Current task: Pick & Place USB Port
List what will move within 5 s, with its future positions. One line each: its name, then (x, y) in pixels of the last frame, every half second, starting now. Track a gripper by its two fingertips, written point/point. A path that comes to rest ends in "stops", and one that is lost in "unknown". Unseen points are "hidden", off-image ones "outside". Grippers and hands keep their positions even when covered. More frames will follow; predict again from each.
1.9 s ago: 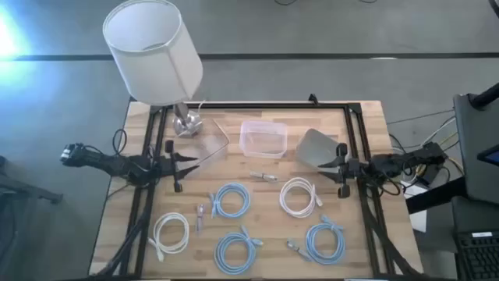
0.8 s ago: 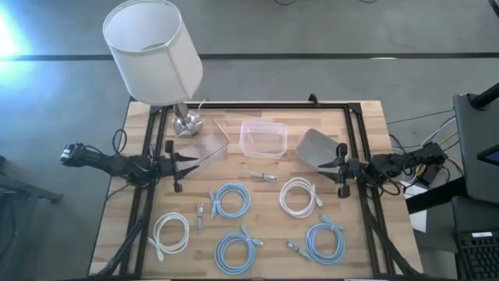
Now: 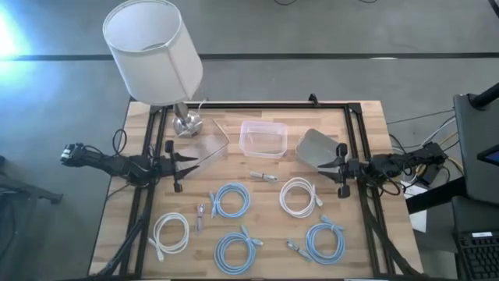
robot's left gripper: (198, 160)/(199, 166) (198, 160)/(199, 166) (198, 160)/(199, 166) (198, 160)/(199, 166) (198, 160)/(199, 166) (197, 156)/(198, 162) (195, 152)/(197, 157) (195, 153)/(197, 158) (197, 156)/(198, 161) (202, 156)/(203, 165) (225, 175)/(225, 186)
robot's right gripper: (318, 172)/(317, 167) (318, 171)/(317, 168) (318, 171)/(317, 168) (318, 171)/(317, 168) (318, 171)/(317, 168) (318, 171)/(317, 168) (318, 171)/(317, 168) (318, 171)/(317, 168) (318, 171)/(318, 168) (326, 155)/(326, 152) (327, 156)/(328, 148)

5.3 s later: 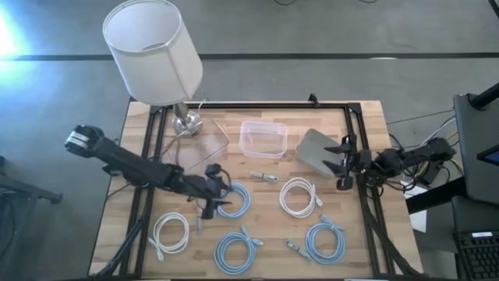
coiled blue cable: (231, 201) (231, 201) (229, 200) (230, 194) (228, 176) (210, 151) (196, 132) (196, 136) (199, 139) (202, 142) (204, 142)
robot's left gripper: (233, 191)/(232, 202) (231, 208)/(229, 218) (229, 211)/(228, 219) (232, 214)/(232, 214) (229, 172)/(229, 173) (218, 143)/(218, 144) (212, 135)/(212, 136) (210, 137)/(213, 138) (209, 136)/(214, 139) (207, 135)/(214, 138) (211, 130)/(217, 134)
robot's right gripper: (322, 161)/(323, 149) (316, 164)/(318, 152) (312, 167)/(313, 155) stops

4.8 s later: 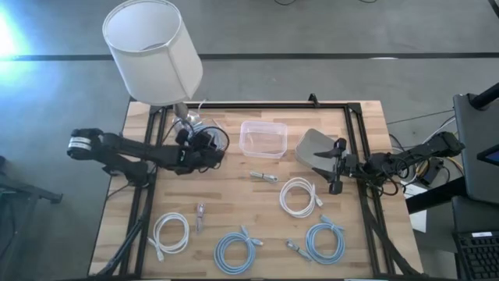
coiled blue cable: (236, 252) (236, 252) (236, 252) (236, 252) (236, 252) (234, 233) (232, 208) (230, 184) (214, 145) (209, 138) (201, 137)
robot's left gripper: (207, 132)/(214, 135) (228, 149)/(232, 155) (241, 189)/(240, 197) (242, 223)/(240, 231) (239, 233)/(239, 240) (239, 237)/(239, 238) (241, 221)/(241, 223) (222, 170)/(222, 171) (202, 137)/(203, 139) (198, 128)/(199, 129) (191, 130)/(193, 131)
robot's right gripper: (311, 167)/(313, 155) (312, 166)/(313, 154) (291, 182)/(291, 169) (274, 192)/(275, 179) stops

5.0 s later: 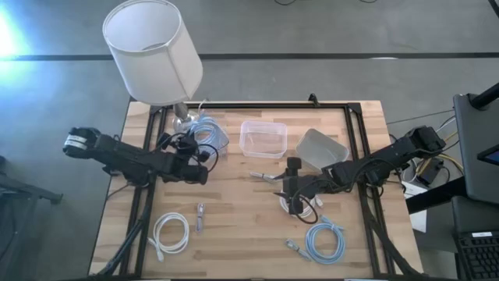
robot's left gripper: (191, 130)/(193, 131) (193, 142)/(194, 144) (185, 143)/(189, 146) (189, 136)/(196, 141) (217, 139)/(222, 146) (229, 142)/(234, 151) stops
robot's right gripper: (274, 192)/(274, 179) (274, 192)/(274, 180) (274, 192)/(274, 180) (274, 192)/(274, 180) (287, 196)/(288, 184) (311, 226)/(312, 215) (327, 231)/(330, 220) (330, 230)/(333, 220) (330, 233)/(333, 223) (328, 233)/(330, 223) (327, 231)/(327, 229)

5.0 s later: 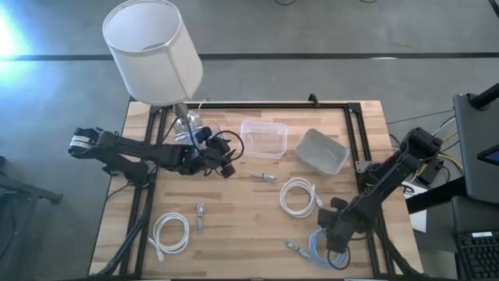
coiled blue cable: (328, 247) (303, 218) (285, 188) (279, 180) (276, 180) (273, 180) (265, 176) (251, 167) (221, 153) (199, 149) (195, 150)
robot's left gripper: (230, 140)/(235, 147) (246, 157)/(248, 165) (265, 166)/(267, 174) (274, 167)/(276, 175) (268, 164)/(271, 172) (268, 165)/(270, 171) (265, 168)/(266, 169) (248, 160)/(249, 160) (217, 145)/(217, 146) (192, 139)/(193, 139) (187, 148)/(187, 148)
robot's right gripper: (327, 231)/(327, 229) (301, 199)/(302, 196) (289, 172)/(291, 169) (286, 169)/(288, 167) (283, 172)/(285, 169) (280, 174)/(282, 170) (281, 178)/(285, 170) (285, 178)/(289, 168) stops

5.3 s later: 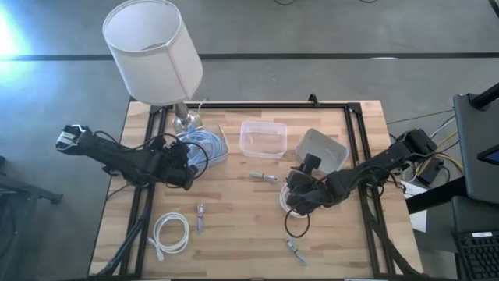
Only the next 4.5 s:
robot's left gripper: (185, 149)/(186, 150) (182, 145)/(183, 146) (176, 136)/(184, 142) (191, 136)/(199, 144) (218, 149)/(223, 158) (225, 155)/(229, 165) stops
robot's right gripper: (287, 177)/(291, 168) (287, 177)/(291, 168) (287, 177)/(291, 168) (286, 177)/(290, 168) (286, 192)/(288, 182) (286, 207)/(288, 199) (287, 212)/(291, 203) (287, 212)/(290, 204) (288, 213)/(291, 206) (288, 211)/(289, 210)

